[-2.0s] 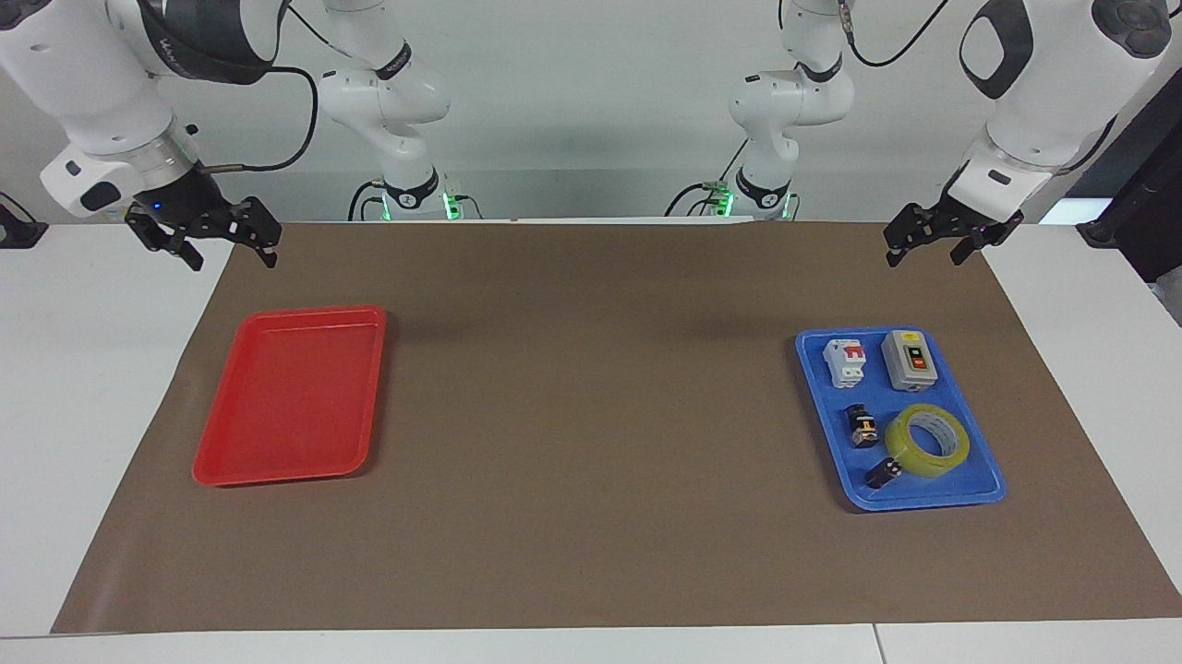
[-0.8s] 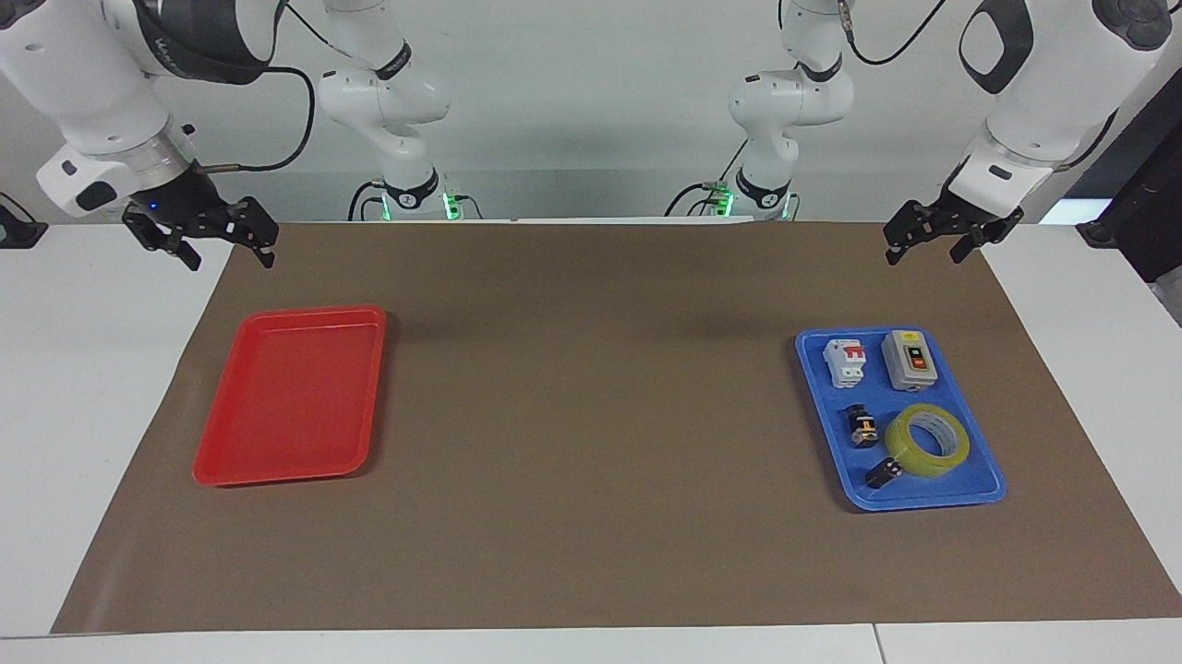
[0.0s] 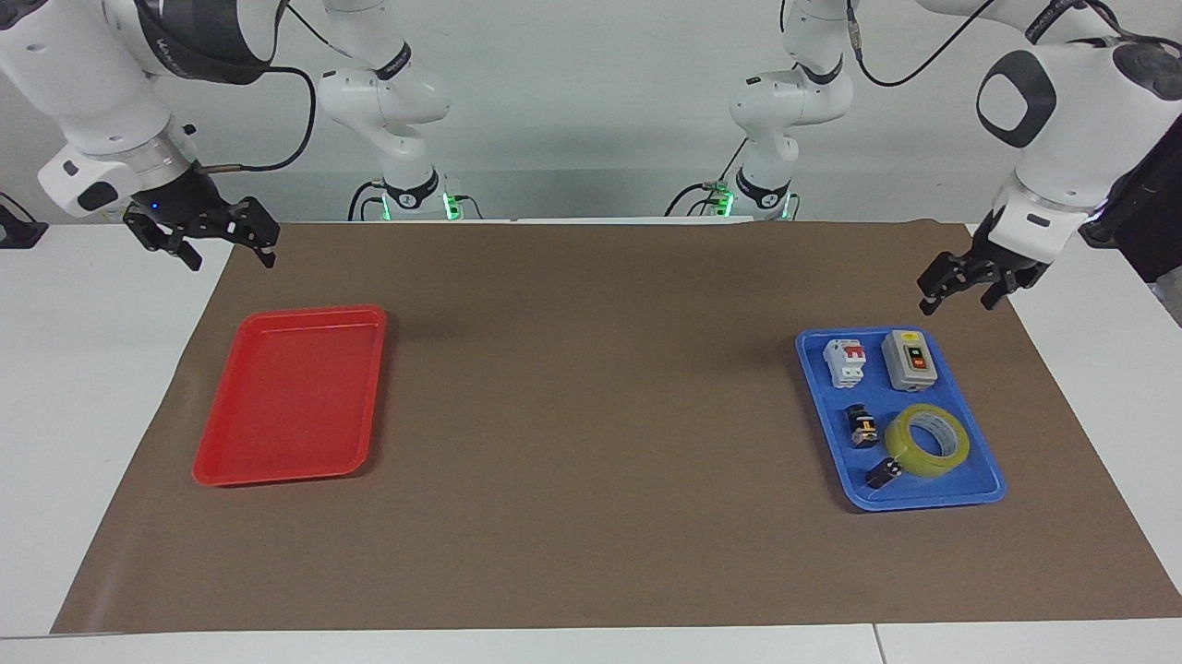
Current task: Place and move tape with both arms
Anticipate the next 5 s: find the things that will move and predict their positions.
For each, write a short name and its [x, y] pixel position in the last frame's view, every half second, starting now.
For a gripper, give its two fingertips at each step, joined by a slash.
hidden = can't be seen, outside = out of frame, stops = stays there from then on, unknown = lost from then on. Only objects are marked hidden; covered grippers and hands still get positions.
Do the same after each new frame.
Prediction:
yellow tape roll: [927, 439] [927, 439] [927, 439] [926, 438] [922, 424] [885, 387] [722, 387] [634, 393] [617, 389] stops
robot's left gripper: [931, 312]/[988, 305] [942, 402]/[992, 392] [940, 434]/[984, 423] [927, 437]/[959, 428] [942, 427]/[952, 424] [916, 385]/[928, 383] [739, 390]/[751, 388] [651, 393]/[662, 390] [634, 392]/[650, 389] [664, 373]/[715, 361] [783, 336]/[838, 330]
robot's right gripper: [199, 265]/[268, 263] [201, 265]/[270, 263] [205, 265]/[273, 262] [205, 265]/[274, 262] [214, 263]/[282, 259] [220, 262]/[289, 258] [221, 263]/[290, 258] [235, 265]/[304, 258] [249, 272]/[318, 266] [411, 339]/[474, 336] [531, 362]/[589, 360]

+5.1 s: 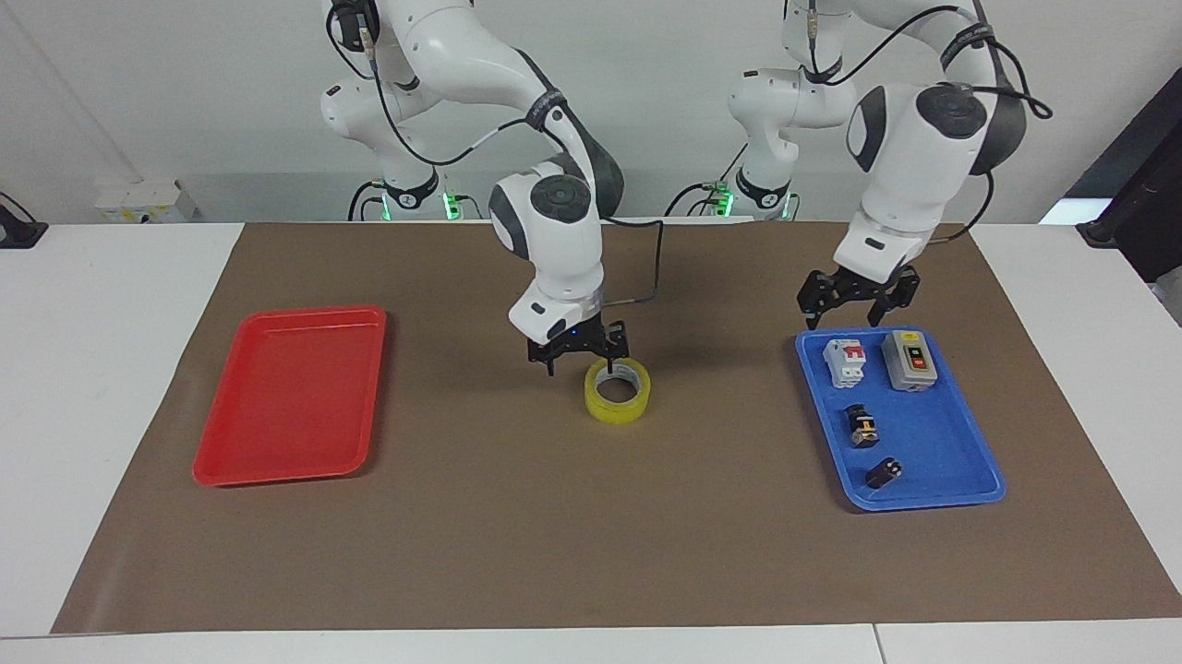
yellow tape roll: [617, 389] [617, 389] [609, 387] [541, 386] [415, 382] [293, 375] [292, 374] [295, 383] stops
robot's left gripper: [813, 327]/[869, 323] [889, 284]/[947, 278] [900, 266]/[956, 262] [901, 264]/[960, 261] [902, 263]/[962, 260] stops
robot's right gripper: [552, 372]/[606, 370] [554, 384]/[603, 382] [572, 386]/[590, 385] [533, 391]/[544, 390] [303, 366]/[316, 363] [244, 381]/[257, 378] [252, 380]/[265, 377] [259, 392]/[271, 389] [219, 382]/[270, 370] [170, 287]/[240, 278] [194, 232]/[261, 228]

